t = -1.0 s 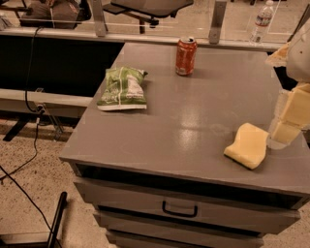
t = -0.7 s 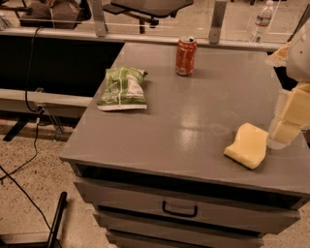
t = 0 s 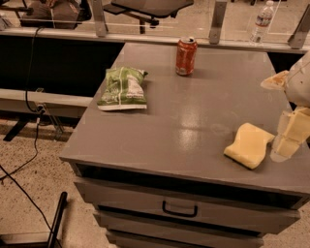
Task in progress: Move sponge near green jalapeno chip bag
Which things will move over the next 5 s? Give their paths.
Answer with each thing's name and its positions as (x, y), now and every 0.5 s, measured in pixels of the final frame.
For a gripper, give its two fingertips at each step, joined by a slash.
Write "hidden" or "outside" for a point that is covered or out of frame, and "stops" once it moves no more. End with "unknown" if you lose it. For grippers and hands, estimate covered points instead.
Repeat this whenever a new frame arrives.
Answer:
yellow sponge: (248, 146) (248, 143) (247, 140) (247, 138) (246, 135) (245, 132) (241, 120) (235, 104) (213, 92) (178, 97) (155, 104)
robot gripper with yellow fingers: (262, 85)/(274, 158) (254, 101)/(265, 158) (247, 117)/(256, 157) (242, 128)/(249, 155) (242, 129)/(247, 149) (242, 130)/(244, 143) (239, 120)/(240, 132) (234, 106)/(235, 118) (213, 95)/(215, 108) (179, 101)/(183, 112) (159, 108)/(164, 118)

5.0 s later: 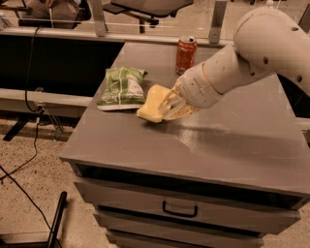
yellow sponge: (155, 104) (152, 107) (150, 109) (150, 109) (151, 110) stops
robot gripper with yellow fingers: (159, 108)/(164, 118) (155, 112)/(160, 121) (154, 113)/(159, 122) (151, 109)/(160, 124) (144, 97)/(166, 128) (138, 85)/(172, 133) (135, 79)/(176, 135) (135, 79)/(180, 136) (135, 79)/(181, 137) (134, 74)/(187, 132) (133, 69)/(193, 126)

